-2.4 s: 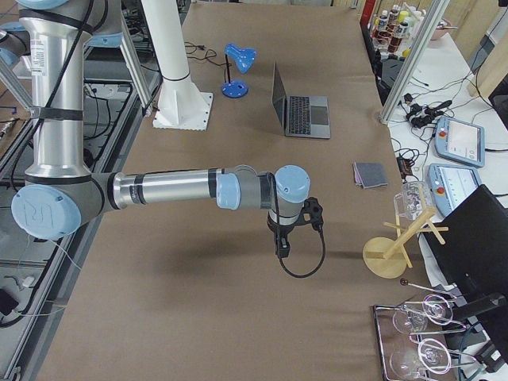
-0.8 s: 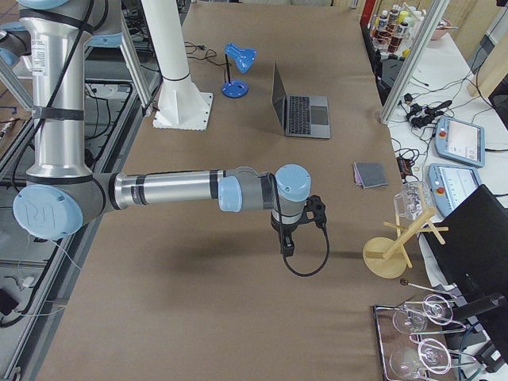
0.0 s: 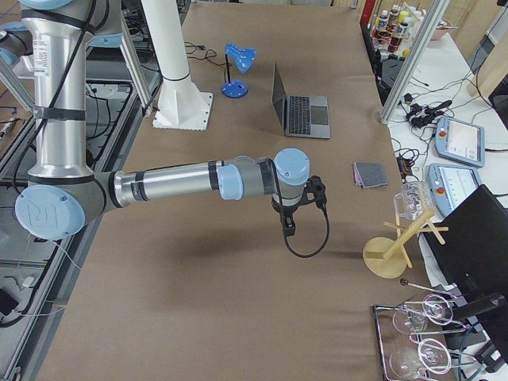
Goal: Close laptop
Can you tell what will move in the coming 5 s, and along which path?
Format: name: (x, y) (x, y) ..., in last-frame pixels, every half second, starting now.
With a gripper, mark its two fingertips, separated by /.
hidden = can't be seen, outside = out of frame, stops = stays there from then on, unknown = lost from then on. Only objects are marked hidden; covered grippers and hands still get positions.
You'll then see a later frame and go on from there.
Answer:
left gripper: (290, 236)/(290, 233) (276, 190)/(276, 188) (262, 145)/(262, 143) (251, 115)/(251, 114) (250, 106)/(250, 104) (257, 102)/(257, 101) (262, 101)/(262, 99) (268, 100)/(268, 99) (280, 100)/(280, 98) (295, 100)/(295, 98) (308, 108)/(308, 107)
right gripper: outside outside outside (265, 42)/(267, 42) (264, 54)/(266, 54) (267, 62)/(268, 62) (269, 64)/(270, 64) (272, 64)/(274, 64) (281, 64)/(283, 64) (292, 65)/(294, 65) (300, 72)/(302, 72)

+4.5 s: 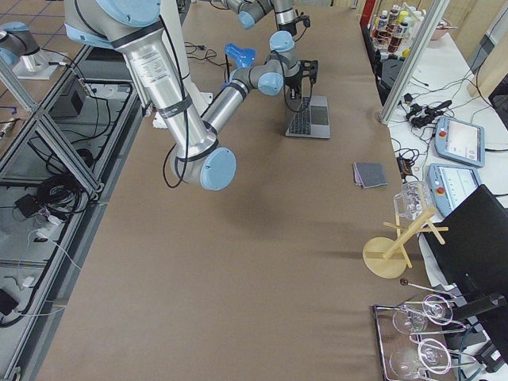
left gripper: (294, 99)/(294, 98) (307, 108)/(307, 106) (319, 116)/(319, 115) (324, 123)/(324, 121) (320, 126)/(320, 125) (311, 152)/(311, 150) (302, 183)/(302, 180) (294, 212)/(294, 209) (290, 236)/(290, 234) (286, 261)/(286, 259) (285, 264)/(285, 262)
right gripper: (291, 64)/(293, 64) (300, 71)/(301, 71) (308, 78)/(310, 78) (315, 86)/(316, 86) (318, 95)/(320, 95) (312, 69)/(314, 69) (303, 34)/(305, 34) (297, 10)/(299, 10) outside outside outside

